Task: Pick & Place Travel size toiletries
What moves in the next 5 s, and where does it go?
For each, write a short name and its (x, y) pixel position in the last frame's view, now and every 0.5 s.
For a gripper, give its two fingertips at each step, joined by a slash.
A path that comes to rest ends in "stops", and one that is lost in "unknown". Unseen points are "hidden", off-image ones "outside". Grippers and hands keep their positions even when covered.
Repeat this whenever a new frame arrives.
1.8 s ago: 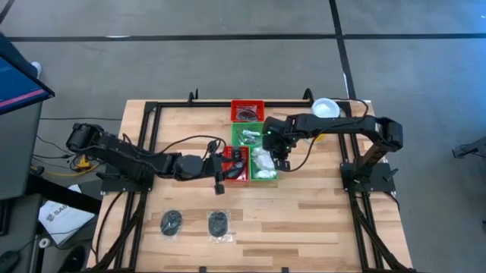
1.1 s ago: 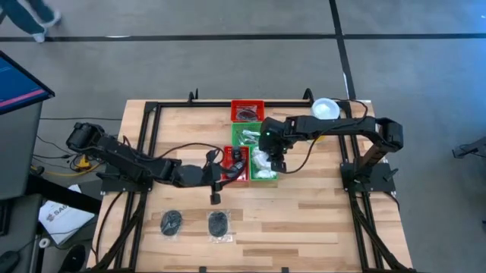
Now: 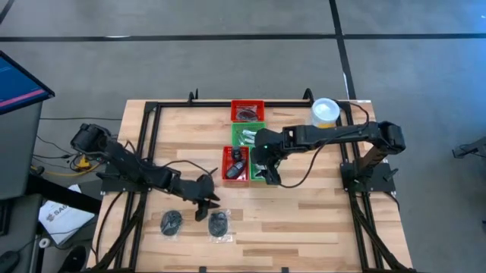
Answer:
black item in clear bag: (219, 225) (219, 225) (219, 225) (217, 225) (216, 224) (215, 220) (222, 199) (227, 183) (231, 172) (234, 165) (235, 165)
robot's left gripper: (219, 200)/(220, 206) (217, 206)/(217, 213) (217, 210)/(218, 217) (217, 213)/(218, 219) (216, 216)/(216, 216) (217, 209)/(217, 209) (220, 196)/(220, 196) (218, 171)/(218, 171) (220, 158)/(220, 158) (224, 162)/(224, 162) (225, 160)/(225, 160)
robot's right gripper: (256, 175)/(254, 163) (256, 175)/(254, 163) (256, 175)/(254, 163) (256, 175)/(254, 163) (257, 175)/(254, 163) (257, 175)/(254, 163) (256, 175)/(254, 163) (250, 175)/(248, 163) (240, 173)/(238, 161) (237, 164)/(236, 152) (234, 170)/(233, 163)

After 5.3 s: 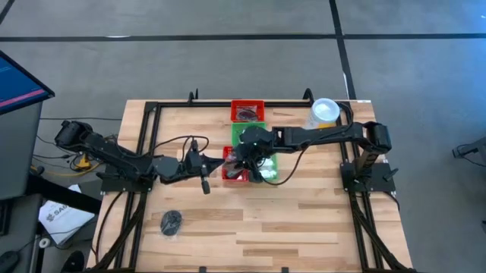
black item in clear bag: (235, 165) (235, 165) (241, 144) (245, 122) (247, 112) (248, 109) (248, 110) (247, 111) stops
robot's left gripper: (225, 160)/(225, 160) (223, 153)/(224, 157) (222, 155)/(224, 159) (222, 161)/(224, 166) (222, 161)/(224, 166) (222, 163)/(223, 168) (221, 163)/(223, 168) (221, 163)/(223, 168) (221, 163)/(223, 168) (221, 164)/(223, 168) (214, 177)/(215, 182)
robot's right gripper: (235, 168)/(234, 167) (235, 166)/(235, 165) (241, 150)/(241, 149) (248, 127)/(249, 126) (251, 110)/(252, 109) (252, 108)/(253, 107) (252, 106)/(252, 105) (250, 107)/(252, 104) (249, 109)/(253, 102) (243, 120)/(246, 112) (242, 138)/(244, 130)

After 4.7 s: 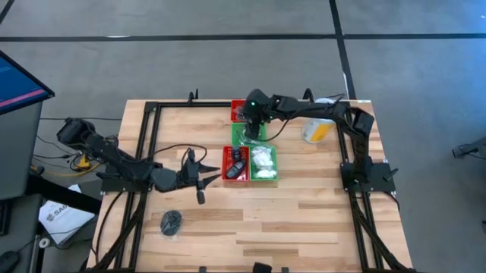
black item in clear bag: (171, 223) (171, 223) (171, 223) (171, 223) (171, 223) (172, 224) (173, 224) (173, 224) (170, 224) (178, 210) (191, 193)
robot's left gripper: (221, 168)/(222, 173) (206, 185)/(207, 189) (187, 202)/(188, 206) (172, 208)/(173, 212) (162, 210)/(164, 213) (159, 210)/(162, 214) (164, 210)/(170, 217) (164, 210)/(170, 216) (166, 213)/(167, 214) (169, 214)/(169, 214) (187, 196)/(187, 196)
robot's right gripper: (245, 125)/(247, 118) (241, 147)/(242, 139) (239, 159)/(239, 150) (239, 159)/(239, 150) (239, 159)/(239, 150) (239, 160)/(239, 152) (239, 160)/(239, 152) (240, 161)/(239, 152) (240, 161)/(239, 152) (239, 160)/(239, 152) (236, 164)/(236, 155)

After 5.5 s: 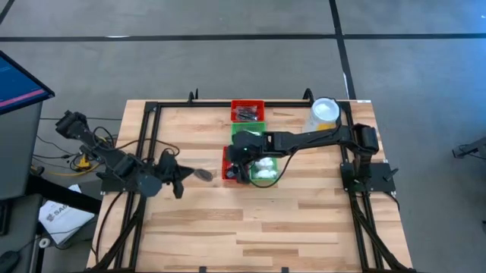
black item in clear bag: (203, 175) (207, 168) (210, 161) (213, 159) (228, 136) (242, 109) (251, 102) (252, 103) (252, 103) (250, 105) (247, 110)
robot's left gripper: (195, 170)/(195, 170) (200, 157)/(200, 157) (201, 155)/(201, 155) (202, 150)/(202, 151) (198, 146)/(201, 150) (205, 154)/(207, 158) stops
robot's right gripper: (225, 170)/(225, 160) (217, 172)/(217, 162) (214, 163)/(214, 161) (216, 160)/(216, 160) (230, 140)/(230, 139) (245, 111)/(246, 111) (255, 103)/(255, 102) (255, 105)/(256, 104) (254, 104)/(254, 104) (251, 104)/(252, 102) (247, 109)/(250, 104)

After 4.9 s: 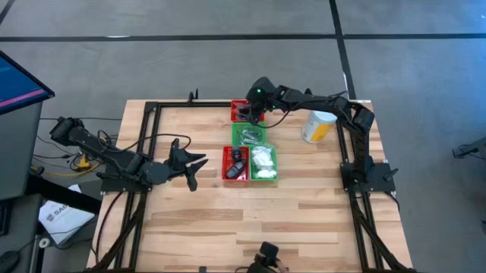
robot's left gripper: (206, 155)/(208, 159) (206, 155)/(208, 159) (206, 155)/(208, 159) (206, 155)/(208, 159) (202, 148)/(204, 152) (196, 146)/(198, 150) (186, 146)/(187, 150) (188, 150)/(190, 154) stops
robot's right gripper: (248, 109)/(250, 104) (240, 115)/(244, 106) (236, 129)/(237, 121) (255, 138)/(255, 133) (276, 137)/(276, 131) (291, 138)/(292, 132) (300, 144)/(300, 139) (298, 152)/(299, 147) stops

